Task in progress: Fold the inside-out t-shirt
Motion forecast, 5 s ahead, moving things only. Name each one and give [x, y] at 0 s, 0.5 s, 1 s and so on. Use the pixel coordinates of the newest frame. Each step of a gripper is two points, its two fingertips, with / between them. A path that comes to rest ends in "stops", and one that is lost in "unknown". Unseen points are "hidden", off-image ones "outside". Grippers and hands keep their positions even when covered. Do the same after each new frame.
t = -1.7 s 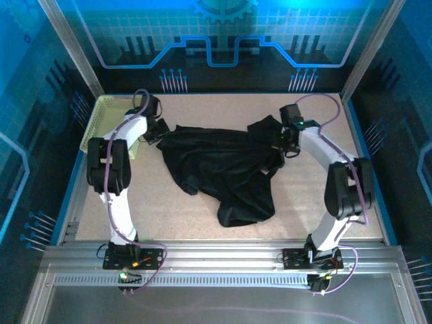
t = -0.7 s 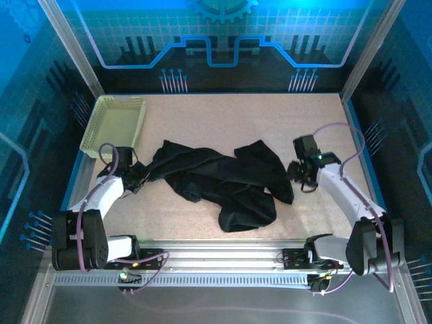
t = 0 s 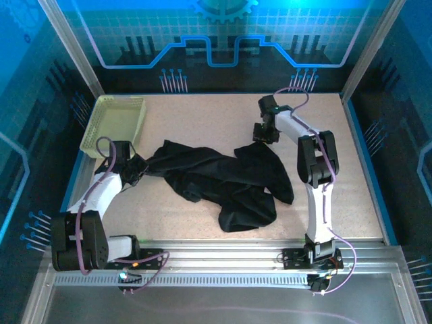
black t-shirt: [226, 178] [226, 178] [226, 177] [225, 162] [224, 145] [231, 148] [242, 159] [252, 170] [239, 169] [229, 168] [229, 168]
robot's left gripper: [144, 168]/[144, 168] [143, 164]/[144, 164] [142, 160]/[142, 160] [121, 122]/[121, 122] [110, 96]/[110, 96] [124, 105]/[125, 105] [108, 93]/[108, 93] [100, 98]/[100, 98] [145, 116]/[145, 115] [145, 120]/[158, 104] [148, 178]/[165, 165]
robot's right gripper: [257, 140]/[263, 141] [257, 140]/[263, 141] [264, 140]/[264, 140] [317, 80]/[317, 80] [334, 77]/[335, 77] [326, 87]/[327, 87] [381, 72]/[382, 72] [427, 71]/[428, 71] [308, 76]/[308, 76] [278, 75]/[298, 80] [291, 135]/[310, 140]

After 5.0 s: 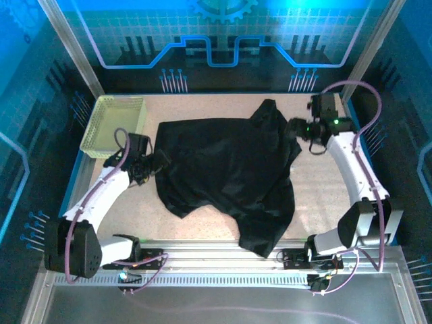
black t-shirt: [229, 168] [229, 168] [229, 168] [229, 168] [229, 165] [228, 154] [228, 149] stops
robot's left gripper: [148, 174]/[165, 161] [161, 206]/[173, 199] [166, 210]/[169, 208] [164, 204]/[164, 203] [151, 188]/[151, 188] [143, 161]/[143, 160] [149, 158]/[149, 157] [149, 158]/[149, 158] [149, 158]/[149, 158] [145, 157]/[145, 156] [145, 155]/[145, 154]
robot's right gripper: [291, 130]/[311, 136] [282, 180]/[300, 183] [276, 187]/[290, 189] [288, 189]/[289, 189] [303, 180]/[303, 180] [302, 143]/[308, 147] [277, 174]/[290, 177] [262, 195]/[269, 196] [251, 175]/[262, 173] [272, 195]/[283, 194] [262, 197]/[272, 197]

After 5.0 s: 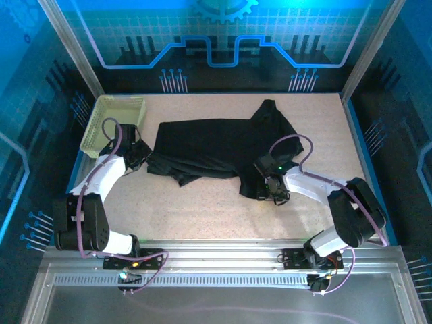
black t-shirt: [228, 148] [228, 148] [227, 143] [230, 133] [236, 133] [242, 140] [246, 153] stops
robot's left gripper: [145, 155]/[145, 154] [145, 155]/[145, 154] [139, 141]/[139, 141] [128, 100]/[128, 99] [145, 100]/[145, 100] [157, 117]/[157, 117] [172, 141]/[173, 139] [168, 145]/[175, 138] [169, 147]/[176, 141] [170, 144]/[177, 139] [174, 147]/[176, 145]
robot's right gripper: [262, 197]/[272, 197] [263, 190]/[267, 190] [297, 162]/[298, 163] [345, 107]/[346, 107] [332, 96]/[333, 96] [327, 102]/[327, 102] [312, 132]/[312, 132] [312, 122]/[312, 122] stops

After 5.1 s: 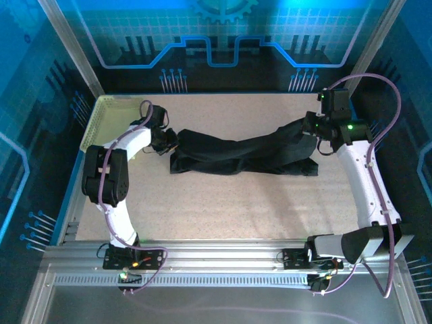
black t-shirt: [246, 152] [245, 149] [244, 145] [241, 144] [240, 114] [239, 93] [233, 127] [232, 152] [233, 161] [233, 159] [233, 153]
robot's left gripper: [174, 147]/[175, 146] [171, 140]/[171, 140] [128, 104]/[128, 104] [117, 76]/[117, 76] [139, 50]/[139, 50] [139, 48]/[139, 47] [152, 127]/[152, 127] [153, 181]/[153, 181] [149, 203]/[149, 202] [152, 186]/[152, 186] [151, 151]/[152, 151]
robot's right gripper: [311, 123]/[311, 123] [317, 123]/[318, 123] [366, 97]/[367, 97] [375, 73]/[375, 73] [340, 46]/[340, 46] [339, 43]/[339, 43] [312, 129]/[312, 129] [309, 195]/[309, 195] [314, 212]/[314, 212] [316, 188]/[317, 188] [305, 151]/[306, 151]

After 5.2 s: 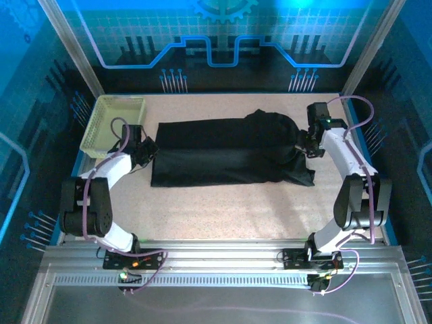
black t-shirt: [233, 152] [232, 153] [231, 155] [232, 156] [232, 156] [232, 155] [232, 155] [232, 155] [232, 155] [230, 165] [229, 171]
robot's left gripper: [155, 150]/[155, 150] [146, 155]/[147, 155] [145, 193]/[145, 193] [151, 174]/[152, 174] [153, 166]/[156, 164] [147, 159]/[161, 148] [170, 180]/[183, 172] [171, 143]/[187, 134] [185, 139]/[200, 132] [181, 152]/[196, 144] [191, 130]/[207, 123]
robot's right gripper: [304, 150]/[305, 150] [315, 161]/[315, 161] [317, 190]/[317, 190] [314, 176]/[315, 176] [306, 158]/[307, 159] [296, 148]/[312, 151] [292, 179]/[303, 184] [288, 134]/[302, 139] [269, 122]/[280, 125] [286, 151]/[296, 156] [286, 121]/[298, 126]

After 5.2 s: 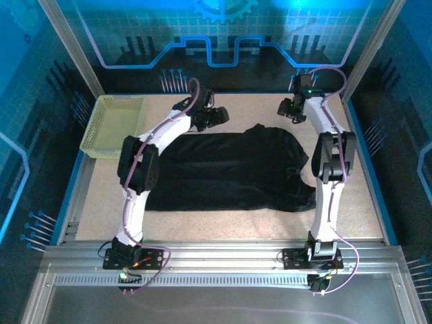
black t-shirt: [229, 171] [229, 171] [229, 171] [225, 176] [224, 178] [224, 178] [224, 178] [224, 178] [224, 178] [226, 174] [228, 168]
robot's left gripper: [208, 125]/[224, 119] [216, 134]/[232, 128] [223, 134]/[238, 130] [207, 143]/[223, 140] [174, 144]/[190, 137] [148, 142]/[163, 133] [154, 138]/[166, 131] [158, 137]/[162, 134] [160, 136]/[161, 135] [160, 134]/[160, 134] [155, 129]/[155, 129]
robot's right gripper: [282, 113]/[292, 117] [278, 127]/[282, 128] [277, 133]/[278, 133] [273, 167]/[274, 167] [275, 156]/[287, 156] [273, 156]/[283, 158] [272, 156]/[281, 158] [271, 156]/[281, 157] [271, 158]/[277, 159] [278, 132]/[278, 133] [282, 105]/[282, 105]

